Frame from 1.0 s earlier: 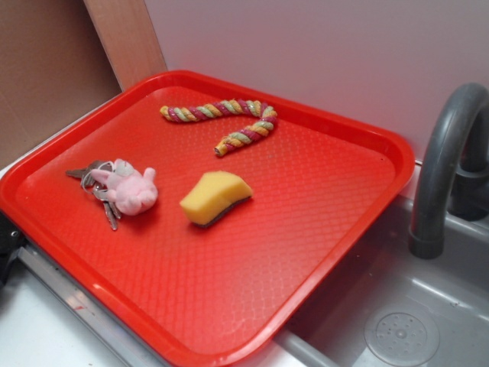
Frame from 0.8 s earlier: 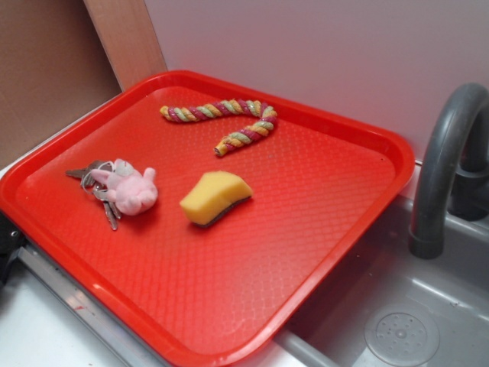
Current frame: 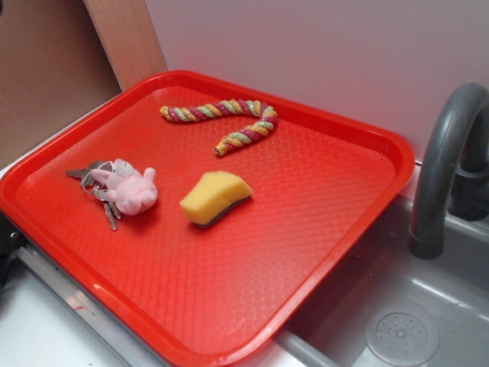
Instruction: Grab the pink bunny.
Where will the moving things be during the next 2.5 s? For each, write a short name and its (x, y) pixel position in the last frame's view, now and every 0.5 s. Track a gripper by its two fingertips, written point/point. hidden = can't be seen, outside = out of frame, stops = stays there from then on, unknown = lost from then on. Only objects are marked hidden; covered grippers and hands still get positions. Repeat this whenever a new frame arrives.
pink plush bunny: (130, 189) (130, 189) (130, 189) (132, 190) (127, 176) (96, 131)
robot's right gripper: outside (9, 96)/(67, 57) (82, 146)/(132, 109) (124, 206)/(175, 176) (134, 213)/(175, 193) (108, 157)/(147, 139)

